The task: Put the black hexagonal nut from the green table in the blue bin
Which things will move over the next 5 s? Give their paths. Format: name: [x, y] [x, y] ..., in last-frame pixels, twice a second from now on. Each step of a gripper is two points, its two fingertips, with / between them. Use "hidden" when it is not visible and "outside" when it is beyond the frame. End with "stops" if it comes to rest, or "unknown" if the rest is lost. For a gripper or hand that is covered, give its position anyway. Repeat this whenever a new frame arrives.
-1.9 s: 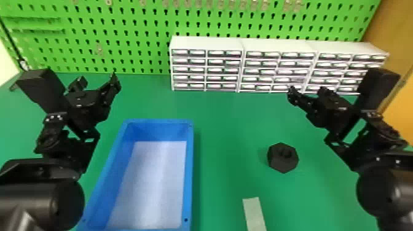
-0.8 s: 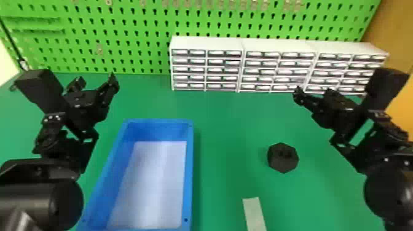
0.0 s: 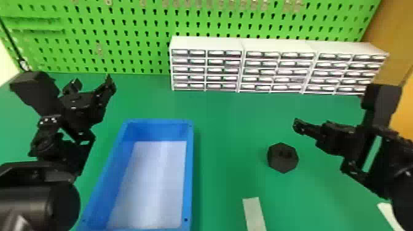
robot's right gripper: [296, 121]/[325, 123] [306, 138]/[337, 141] [311, 147]/[342, 150] [313, 143]/[344, 145] [310, 145]/[342, 147] [309, 146]/[340, 148] [308, 146]/[339, 147] [307, 145]/[338, 146] [299, 145]/[328, 145] [284, 150]/[311, 149] [274, 148]/[300, 147]

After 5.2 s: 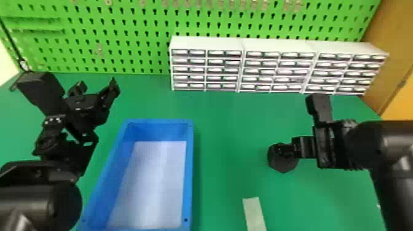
black hexagonal nut: [283, 157] [283, 157] [283, 157] [283, 157] [283, 157] [283, 157] [278, 156] [277, 151] [281, 143] [308, 115] [316, 76]
robot's right gripper: [274, 150]/[299, 149] [270, 148]/[295, 147] [264, 148]/[288, 147] [261, 150]/[284, 149] [259, 152]/[282, 150] [257, 155]/[279, 152] [260, 155]/[272, 153] [260, 153]/[266, 152] [266, 146]/[271, 145] [295, 112]/[302, 111] [309, 68]/[316, 68]

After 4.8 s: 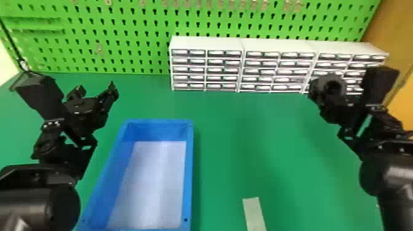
black hexagonal nut: [328, 92] [299, 54] [237, 64] [191, 80] [166, 96] [141, 163] [124, 204] [121, 203] [119, 209] stops
robot's right gripper: [313, 85]/[320, 85] [281, 51]/[289, 50] [217, 62]/[224, 59] [171, 88]/[178, 84] [149, 102]/[156, 96] [143, 113]/[156, 103] [146, 119]/[166, 104] [167, 107]/[187, 95] [225, 91]/[244, 85] [265, 88]/[286, 86] [309, 94]/[331, 96]

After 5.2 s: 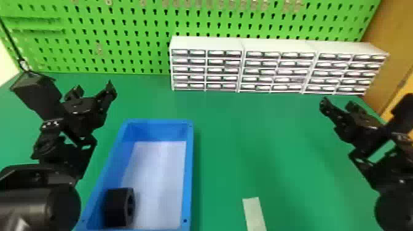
robot's left gripper: [79, 87]/[108, 83] [78, 87]/[108, 82] [75, 85]/[105, 81] [71, 85]/[101, 81] [66, 86]/[97, 81] [65, 86]/[95, 81] stops
robot's right gripper: [323, 97]/[346, 101] [340, 102]/[364, 107] [344, 102]/[368, 107] [349, 102]/[373, 107] [348, 103]/[372, 108] [346, 106]/[369, 111] [342, 105]/[365, 110] [338, 102]/[360, 106] stops

